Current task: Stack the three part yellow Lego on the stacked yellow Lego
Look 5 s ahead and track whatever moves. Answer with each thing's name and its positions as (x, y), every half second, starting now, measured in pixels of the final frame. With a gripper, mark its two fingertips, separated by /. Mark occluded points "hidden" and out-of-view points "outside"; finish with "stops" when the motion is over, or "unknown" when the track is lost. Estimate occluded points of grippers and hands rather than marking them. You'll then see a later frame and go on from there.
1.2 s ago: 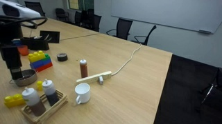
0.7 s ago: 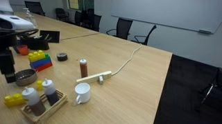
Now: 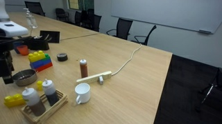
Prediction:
yellow three-stud Lego brick: (15, 101) (15, 101) (15, 101) (15, 101) (15, 101) (15, 101) (15, 101) (16, 102) (24, 90) (31, 74) (36, 57)
black robot gripper: (9, 83)/(8, 73) (14, 91)/(11, 80) (17, 95)/(14, 83) (17, 99)/(14, 87) (11, 105)/(9, 93) (13, 105)/(10, 96) (18, 104)/(14, 98) (22, 102)/(18, 98) (29, 91)/(25, 87) (35, 75)/(32, 71) (40, 58)/(37, 55)

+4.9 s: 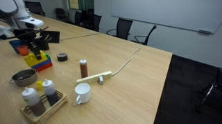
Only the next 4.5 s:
yellow three-stud Lego brick: (35, 59) (39, 51) (38, 47) (36, 47) (35, 48) (34, 49) (33, 50) (33, 51) stops
black robot gripper: (39, 59)/(36, 56) (43, 51)/(40, 48) (42, 48)/(39, 45) (40, 48)/(38, 45) (39, 48)/(37, 45) (37, 49)/(36, 46) (37, 50)/(35, 47) (37, 51)/(35, 48) (37, 52)/(35, 49) (36, 53)/(35, 50)

